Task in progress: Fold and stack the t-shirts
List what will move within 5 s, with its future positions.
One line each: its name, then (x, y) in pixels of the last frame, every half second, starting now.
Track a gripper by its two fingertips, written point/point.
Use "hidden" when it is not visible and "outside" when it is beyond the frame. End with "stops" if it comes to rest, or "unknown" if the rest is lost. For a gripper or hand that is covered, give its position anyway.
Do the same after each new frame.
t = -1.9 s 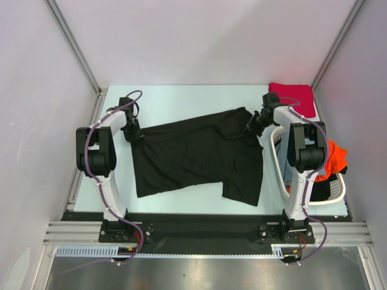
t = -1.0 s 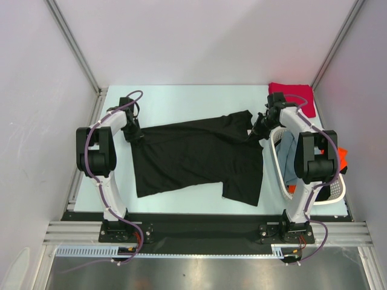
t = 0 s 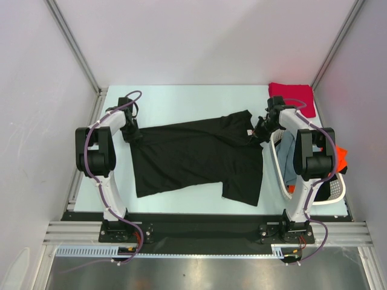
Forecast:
robot's left gripper: (136, 144)/(136, 144) (136, 144)/(136, 144) (136, 144)/(136, 144) (135, 144)/(136, 144) (128, 139)/(136, 137) (138, 129)/(143, 128) (138, 135)/(143, 133) (137, 136)/(142, 134) (135, 136)/(142, 133) (133, 137)/(141, 135) (141, 178)/(145, 175)
robot's right gripper: (248, 144)/(248, 144) (242, 147)/(242, 147) (241, 149)/(241, 149) (240, 149)/(242, 150) (248, 100)/(253, 103) (245, 110)/(251, 113) (245, 114)/(249, 117) (252, 113)/(252, 113) (252, 106)/(256, 108) (250, 109)/(258, 111) (244, 159)/(251, 160)

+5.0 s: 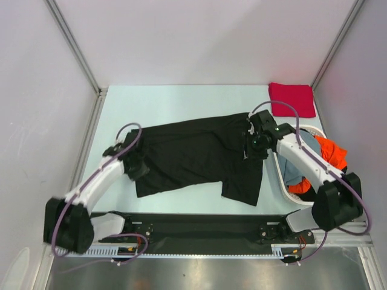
black t-shirt: (200, 153) (200, 153) (200, 153) (200, 153) (196, 155) (194, 156) (194, 156) (194, 155) (193, 152) (192, 147) (191, 144)
robot's left gripper: (141, 178)/(145, 176) (138, 200)/(142, 194) (137, 199)/(140, 191) (137, 196)/(137, 196) (128, 193)/(128, 193) (128, 193)/(128, 193) (128, 193)/(128, 193) (128, 194)/(128, 194) (125, 189)/(125, 189) (124, 173)/(124, 173) (125, 160)/(125, 160)
robot's right gripper: (244, 159)/(251, 160) (248, 163)/(256, 164) (253, 172)/(261, 173) (252, 172)/(261, 175) (251, 175)/(259, 177) (250, 180)/(258, 182) (251, 182)/(253, 183) (254, 184)/(254, 184) (254, 169)/(254, 169) (250, 145)/(250, 145) (248, 135)/(248, 135)

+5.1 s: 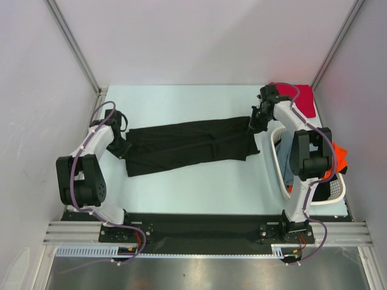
robot's left gripper: (125, 158)/(125, 158) (126, 151)/(126, 151) (128, 151)/(128, 151) (120, 139)/(126, 135) (169, 147)/(175, 144) (206, 148)/(206, 148) (211, 145)/(211, 145) (211, 142)/(211, 142) (211, 140)/(213, 140) stops
robot's right gripper: (248, 134)/(248, 134) (248, 134)/(248, 134) (247, 133)/(247, 133) (245, 130)/(251, 132) (243, 151)/(249, 154) (242, 136)/(247, 139) (246, 135)/(251, 137) (247, 136)/(252, 138) (243, 138)/(247, 140) (243, 138)/(245, 139) (243, 132)/(243, 132)

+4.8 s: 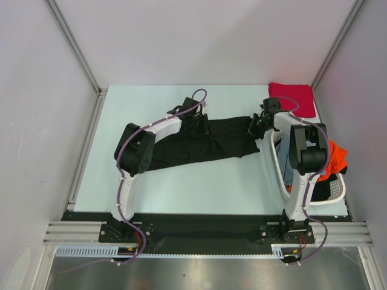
black t-shirt: (191, 143) (191, 143) (191, 143) (191, 143) (191, 143) (194, 142) (196, 139) (197, 134) stops
robot's left gripper: (211, 138)/(213, 138) (210, 138)/(212, 138) (195, 128)/(199, 127) (144, 163)/(150, 161) (145, 166)/(150, 163) (145, 165)/(151, 163) (151, 143)/(159, 141) (136, 132)/(144, 129) (139, 140)/(147, 137) (141, 140)/(147, 139) (143, 141)/(145, 141)
robot's right gripper: (243, 138)/(244, 138) (243, 130)/(243, 130) (250, 120)/(256, 122) (248, 147)/(255, 152) (249, 150)/(255, 156) (252, 147)/(252, 147) (251, 120)/(251, 120) (244, 99)/(252, 102) (234, 121)/(244, 127) (188, 162)/(194, 168) (174, 171)/(180, 179)

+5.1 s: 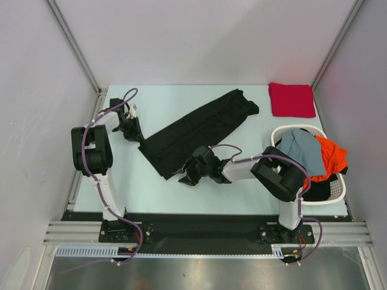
black t-shirt: (198, 133) (198, 133) (199, 134) (204, 144) (208, 156) (209, 159) (209, 159) (209, 159) (209, 159) (210, 156) (210, 154)
robot's left gripper: (143, 141)/(145, 141) (143, 142)/(145, 141) (146, 145)/(146, 145) (164, 171)/(164, 171) (176, 199)/(176, 199) (169, 170)/(179, 168) (185, 109)/(194, 108) (197, 103)/(205, 101) (204, 103)/(208, 101) (200, 98)/(200, 98) (195, 97)/(195, 97)
robot's right gripper: (174, 173)/(179, 180) (169, 172)/(173, 178) (170, 178)/(170, 178) (195, 192)/(195, 192) (228, 212)/(229, 212) (231, 177)/(243, 179) (238, 119)/(246, 124) (237, 105)/(243, 111) (236, 103)/(240, 108) (235, 99)/(236, 101) (235, 92)/(239, 95)

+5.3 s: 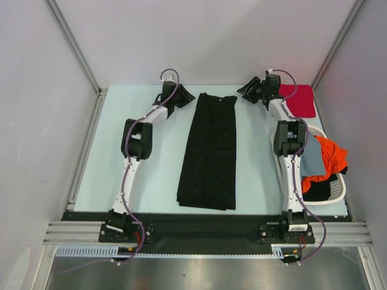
black t-shirt: (210, 154) (210, 154) (210, 154) (210, 154) (210, 154) (210, 154) (210, 154) (210, 154) (210, 154) (211, 148) (213, 138)
robot's left gripper: (190, 100)/(194, 97) (173, 126)/(178, 125) (176, 183)/(182, 182) (174, 196)/(181, 195) (178, 195)/(184, 194) (178, 197)/(183, 196) (180, 200)/(184, 199) (180, 201)/(183, 200) (180, 201)/(181, 201) (184, 192)/(184, 192) (195, 154)/(195, 154)
robot's right gripper: (238, 91)/(243, 96) (245, 104)/(254, 109) (229, 182)/(239, 186) (230, 202)/(237, 206) (229, 203)/(236, 207) (225, 204)/(232, 208) (226, 205)/(231, 208) (226, 202)/(230, 206) (228, 204)/(229, 205) (229, 195)/(229, 195) (229, 159)/(229, 159)

